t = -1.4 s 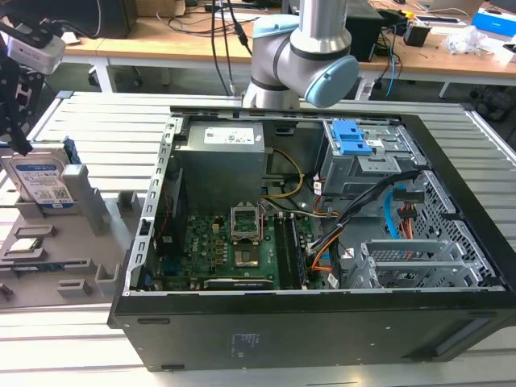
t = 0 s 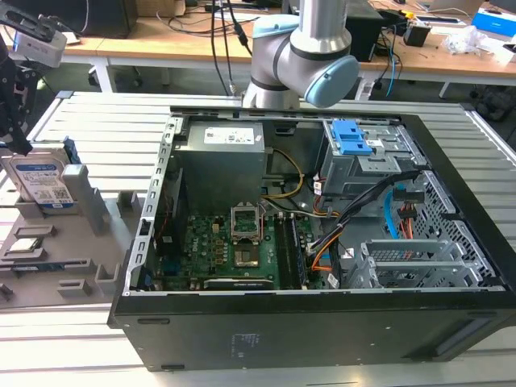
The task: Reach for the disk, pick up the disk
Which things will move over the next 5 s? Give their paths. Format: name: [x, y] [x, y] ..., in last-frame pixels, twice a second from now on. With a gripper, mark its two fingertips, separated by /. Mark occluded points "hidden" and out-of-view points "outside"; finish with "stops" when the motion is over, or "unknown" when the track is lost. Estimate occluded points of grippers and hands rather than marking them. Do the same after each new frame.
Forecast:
black robot gripper: [22, 154]/[27, 150] [22, 154]/[26, 150] [21, 154]/[26, 150] [21, 154]/[25, 150] [20, 154]/[24, 150] [20, 154]/[24, 150] [19, 154]/[23, 150] [19, 154]/[25, 146] [19, 155]/[27, 142] [19, 155]/[29, 138] [19, 156]/[30, 135]

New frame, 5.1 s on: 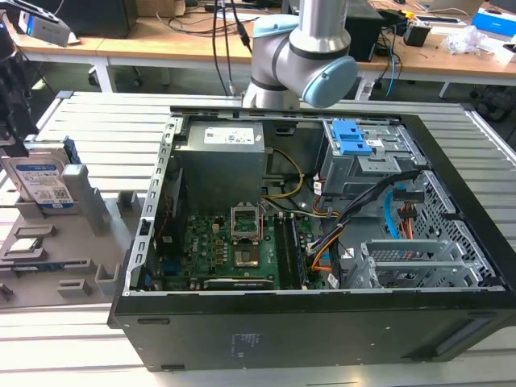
black robot gripper: [19, 156]/[31, 134] [27, 145]/[37, 124] [23, 143]/[32, 122] [17, 144]/[27, 123] [14, 146]/[25, 125] [15, 146]/[25, 126] [17, 147]/[27, 127] [17, 148]/[28, 128] [15, 150]/[26, 131] [13, 155]/[24, 135] [13, 159]/[23, 140]

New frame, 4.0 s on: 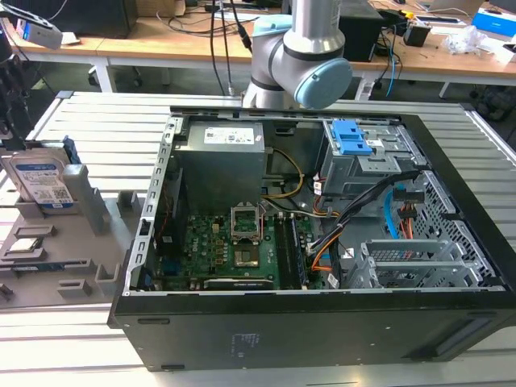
black robot gripper: [15, 150]/[26, 131] [13, 155]/[24, 135] [13, 159]/[23, 140] [14, 163]/[24, 144] [16, 167]/[25, 149] [18, 170]/[26, 154] [20, 172]/[26, 158] stops

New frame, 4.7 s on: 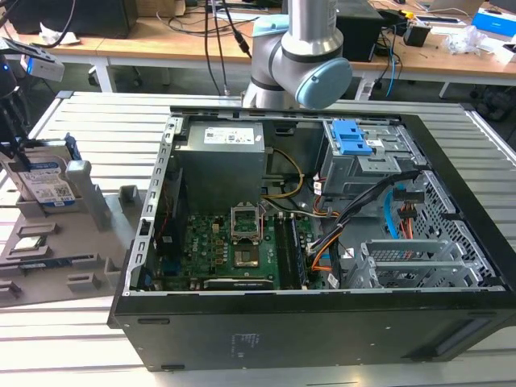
hard disk in blue caddy: [47, 175] [46, 174] [45, 173] [45, 172] [43, 171] [41, 167] [39, 164] [36, 162] [28, 160] [23, 156] [19, 151]
black robot gripper: [21, 171]/[26, 160] [20, 170]/[25, 159] [20, 169]/[24, 157] [19, 168]/[24, 156] [18, 165]/[22, 154] [15, 161]/[20, 150] [12, 157]/[18, 146] [10, 153]/[15, 142] [6, 148]/[12, 137] [4, 143]/[9, 132] [1, 137]/[6, 126]

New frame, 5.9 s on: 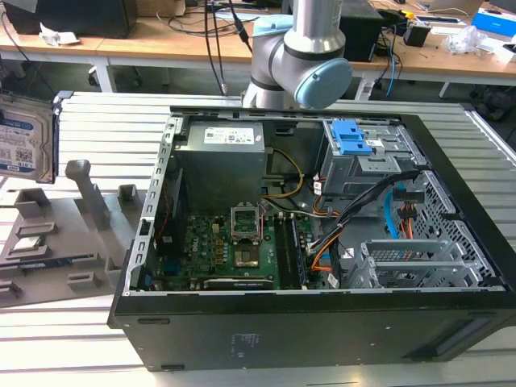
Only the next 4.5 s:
hard disk in blue caddy: [12, 138] [9, 131] [6, 125] [3, 118] [2, 110] [1, 103] [0, 96] [0, 89] [0, 81] [0, 74]

